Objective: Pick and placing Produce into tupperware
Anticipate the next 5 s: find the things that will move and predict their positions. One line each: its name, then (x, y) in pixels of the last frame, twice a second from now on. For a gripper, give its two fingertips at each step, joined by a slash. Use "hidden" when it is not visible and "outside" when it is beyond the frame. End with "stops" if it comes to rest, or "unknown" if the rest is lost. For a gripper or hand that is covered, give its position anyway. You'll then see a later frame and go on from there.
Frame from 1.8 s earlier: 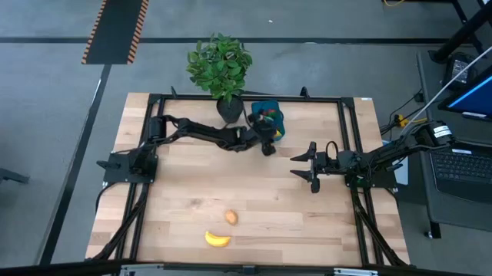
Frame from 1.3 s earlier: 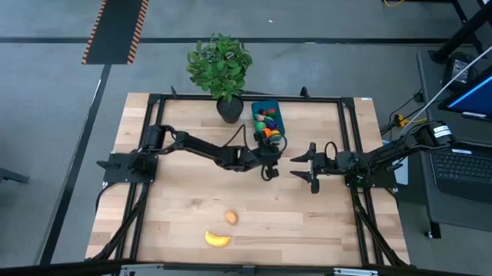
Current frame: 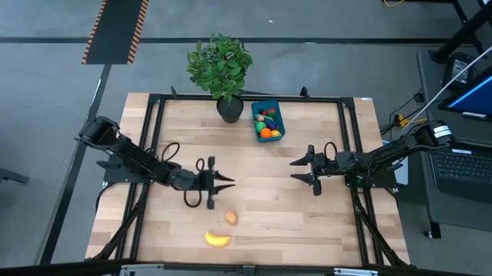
robot's left gripper: (235, 181)/(235, 184) (234, 180)/(233, 191) (232, 183)/(231, 197) (232, 186)/(230, 199) (226, 192)/(222, 205) (230, 202)/(224, 214) (231, 208)/(225, 219) (235, 208)/(228, 219) (236, 212)/(228, 222) (237, 214)/(229, 225) (237, 215)/(230, 226)

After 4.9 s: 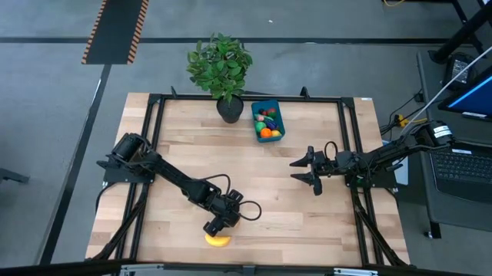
tan potato: (234, 219) (234, 219) (234, 219) (236, 217) (242, 210) (247, 200) (251, 189) (253, 182) stops
robot's left gripper: (237, 215)/(230, 226) (237, 217)/(230, 227) (236, 218)/(231, 225) (237, 214)/(233, 222) (242, 206)/(238, 214) (252, 188)/(249, 196) (256, 182)/(254, 191) (256, 180)/(253, 187) stops
robot's right gripper: (290, 176)/(289, 166) (290, 176)/(289, 166) (290, 176)/(289, 166) (290, 176)/(289, 166) (290, 176)/(289, 166) (291, 179)/(289, 168) (287, 181)/(285, 169) (278, 179)/(276, 167) (264, 184)/(259, 173) (260, 183)/(256, 171) (260, 189)/(255, 178)

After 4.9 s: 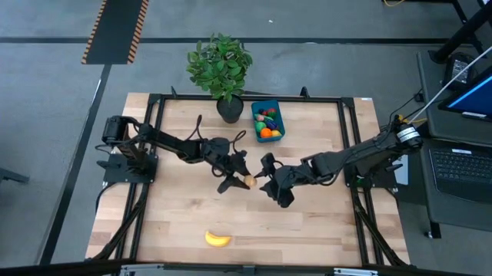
tan potato: (250, 181) (249, 183) (249, 185) (248, 186) (247, 186) (247, 187) (247, 187) (248, 186) (250, 180) (254, 167) (259, 153)
robot's left gripper: (253, 180)/(250, 187) (252, 182)/(249, 189) (252, 184)/(248, 191) (252, 185)/(247, 191) (252, 185)/(248, 192) (253, 184)/(248, 191) (253, 184)/(248, 192) (252, 184)/(246, 193) (255, 174)/(248, 187) (252, 171)/(244, 183) (244, 165)/(237, 180)
robot's right gripper: (261, 189)/(256, 178) (257, 192)/(251, 181) (253, 189)/(247, 179) (252, 190)/(246, 179) (251, 192)/(245, 182) (250, 192)/(245, 183) (250, 192)/(245, 183) (249, 191)/(245, 183) (252, 188)/(249, 179) (257, 178)/(255, 169) (261, 160)/(261, 151)

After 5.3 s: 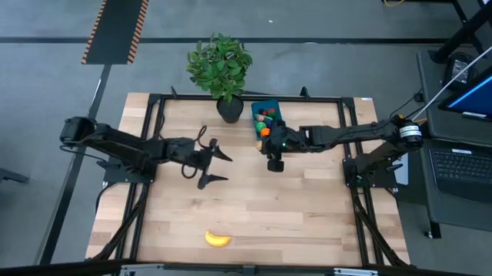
tan potato: (261, 145) (265, 138) (271, 131) (280, 124) (276, 117) (269, 112) (266, 109) (266, 105) (263, 107) (262, 110) (262, 111)
robot's left gripper: (233, 162)/(229, 179) (230, 161)/(227, 178) (230, 160)/(227, 177) (230, 156)/(228, 173) (230, 153)/(229, 171) (231, 154)/(230, 171) (232, 150)/(232, 167) stops
robot's right gripper: (261, 150)/(262, 141) (260, 144)/(261, 135) (271, 136)/(273, 128) (279, 130)/(281, 122) (276, 121)/(279, 113) (267, 115)/(270, 107) (263, 113)/(264, 105) (265, 110)/(267, 103) (262, 111)/(263, 103) (261, 113)/(263, 106) (260, 112)/(263, 100)

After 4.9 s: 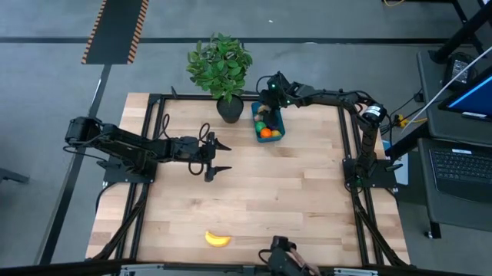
robot's left gripper: (232, 150)/(232, 167) (232, 150)/(232, 167) (231, 151)/(230, 168) (221, 165)/(218, 183) (220, 172)/(215, 189) (216, 192)/(207, 208) (213, 198)/(205, 214) (213, 217)/(208, 234) (214, 231)/(211, 249) (218, 228)/(217, 245) (217, 229)/(216, 247)
robot's right gripper: (260, 113)/(262, 102) (265, 111)/(269, 100) (273, 134)/(275, 121) (278, 157)/(276, 142) (276, 159)/(275, 145) (277, 160)/(275, 147) (277, 167)/(274, 154) (277, 176)/(274, 163) (278, 179)/(274, 165) (279, 184)/(275, 170) (279, 185)/(275, 172)

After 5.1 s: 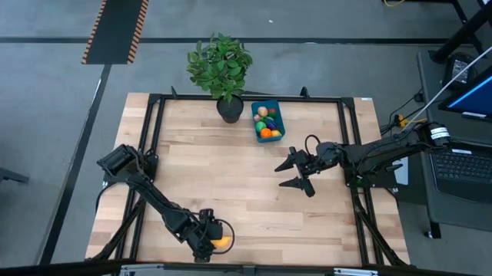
yellow banana: (218, 241) (218, 240) (218, 239) (221, 234) (224, 228) (226, 216) (227, 203) (233, 187) (242, 175) (251, 164) (253, 161)
robot's left gripper: (217, 230)/(215, 247) (219, 227)/(219, 244) (216, 229)/(215, 244) (217, 231)/(217, 238) (220, 230)/(220, 237) (228, 215)/(228, 223) (230, 200)/(231, 208) (235, 188)/(234, 195) (244, 171)/(243, 178) (254, 165)/(253, 172) (257, 161)/(255, 168)
robot's right gripper: (279, 185)/(275, 172) (280, 185)/(275, 172) (280, 186)/(276, 173) (280, 186)/(276, 173) (280, 186)/(276, 173) (281, 187)/(277, 174) (281, 187)/(276, 173) (279, 186)/(274, 172) (271, 175)/(268, 160) (266, 171)/(263, 155) (251, 170)/(249, 153)

